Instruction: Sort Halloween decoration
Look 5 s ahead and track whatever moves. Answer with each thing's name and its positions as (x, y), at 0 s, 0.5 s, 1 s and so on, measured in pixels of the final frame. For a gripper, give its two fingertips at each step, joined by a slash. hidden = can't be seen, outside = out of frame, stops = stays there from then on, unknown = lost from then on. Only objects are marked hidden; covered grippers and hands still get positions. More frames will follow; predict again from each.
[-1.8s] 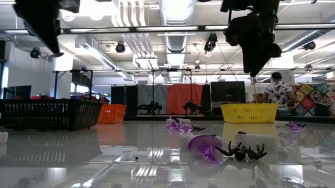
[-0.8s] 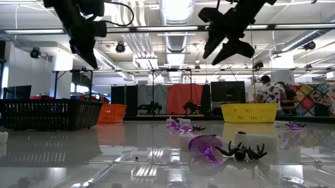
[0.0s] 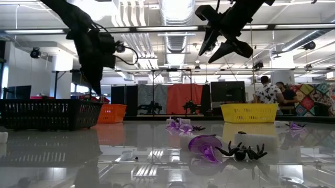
robot's left gripper: (98, 93)/(98, 93) (98, 99)/(98, 98) (92, 83)/(92, 80) (90, 63)/(90, 59) (89, 56)/(89, 51) (85, 51)/(85, 46) (85, 50)/(85, 45) (85, 50)/(85, 45) (85, 51)/(84, 46) (84, 51)/(84, 46) (79, 52)/(78, 47)
robot's right gripper: (201, 57)/(209, 63) (201, 57)/(208, 63) (202, 60)/(209, 64) (206, 62)/(213, 66) (207, 75)/(215, 81) (195, 90)/(205, 98) (195, 111)/(206, 119) (194, 125)/(206, 131) (194, 133)/(205, 138) (199, 136)/(202, 137) (195, 125)/(195, 125)

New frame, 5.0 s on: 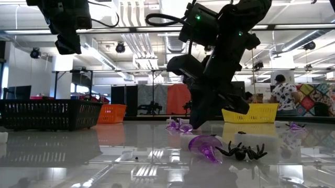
black toy spider: (194, 127) (172, 105) (137, 62) (99, 63) (85, 66) hidden hidden hidden hidden hidden hidden
robot's left gripper: (79, 52)/(78, 47) (76, 51)/(75, 46) (76, 51)/(76, 46) (77, 51)/(76, 46) (77, 51)/(77, 45) (86, 48)/(85, 43) (85, 47)/(84, 43) (83, 48)/(81, 44) (76, 48)/(73, 44) stops
robot's right gripper: (195, 125)/(195, 125) (172, 102)/(172, 102) (137, 59)/(137, 59) (102, 58)/(102, 58) (85, 63)/(85, 64) (80, 72)/(80, 72) (76, 78)/(78, 79) (95, 79)/(101, 83) (163, 81)/(169, 82) (195, 81)/(200, 82) (225, 97)/(227, 96)

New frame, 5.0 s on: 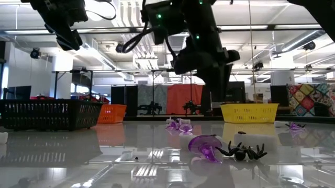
purple plastic ring: (175, 125) (175, 125) (175, 125) (175, 125) (175, 125) (175, 126) (175, 126) (168, 117) (137, 86) (127, 84) (118, 92)
robot's left gripper: (76, 48)/(74, 43) (78, 48)/(76, 43) (80, 47)/(78, 42) (80, 47)/(78, 43) (80, 47)/(77, 43) (80, 47)/(77, 43) (80, 47)/(77, 43) (80, 47)/(77, 43) (89, 44)/(88, 40) (94, 48)/(94, 44) (94, 48)/(94, 45)
robot's right gripper: (225, 97)/(227, 96) (190, 99)/(193, 100) (177, 103)/(181, 103) (175, 105)/(184, 107) (177, 117)/(188, 117) (180, 119)/(188, 119) (184, 125)/(184, 125) (169, 109)/(169, 109) (136, 84)/(136, 84) (126, 81)/(126, 81) (115, 93)/(115, 93)

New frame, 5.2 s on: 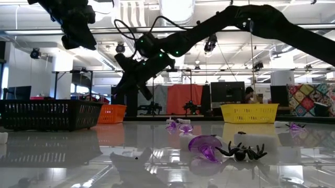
white foam block: (185, 122) (185, 122) (185, 122) (185, 122) (185, 122) (186, 121) (190, 117) (193, 114) hidden hidden hidden
robot's left gripper: (94, 49)/(94, 45) (95, 52)/(96, 48) (96, 51)/(97, 46) (92, 48)/(91, 43) (85, 49)/(84, 44) stops
robot's right gripper: (113, 95)/(113, 95) (111, 92)/(113, 94) (130, 95)/(133, 97) (166, 97)/(169, 99) (180, 105)/(183, 107) (182, 122)/(186, 123) (187, 127)/(191, 128) (195, 121)/(196, 121) (207, 89)/(207, 89) (236, 86)/(236, 86) (245, 96)/(245, 96)

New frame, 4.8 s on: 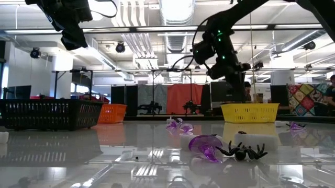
robot's left gripper: (85, 46)/(83, 41) (79, 47)/(78, 41) (60, 38)/(58, 30) (35, 33)/(28, 24) outside outside outside outside outside outside outside
robot's right gripper: (244, 95)/(244, 95) (243, 90)/(243, 90) (240, 70)/(240, 70) (237, 61)/(237, 61) (236, 56)/(236, 56) (237, 53)/(237, 53) (238, 51)/(238, 51) (239, 47)/(239, 47) (243, 47)/(244, 47) stops

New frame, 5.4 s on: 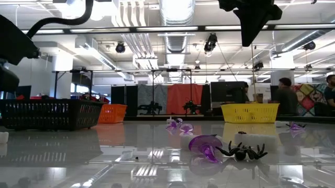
black toy spider: hidden hidden hidden hidden (3, 74) (29, 65) (62, 56) (57, 78) (47, 98) hidden hidden
robot's left gripper: outside outside outside outside outside (24, 66)/(24, 66) (59, 58)/(59, 58) (52, 80)/(52, 80) (42, 97)/(42, 97) (54, 88)/(50, 87) (77, 66)/(75, 65)
robot's right gripper: (247, 44)/(247, 44) (246, 44)/(246, 44) (245, 44)/(246, 44) (245, 43)/(245, 44) (244, 43)/(244, 43) (244, 43)/(244, 43) (242, 43)/(242, 43) (242, 43)/(242, 43) (241, 44)/(241, 44) (239, 45)/(239, 45) (237, 47)/(237, 47)

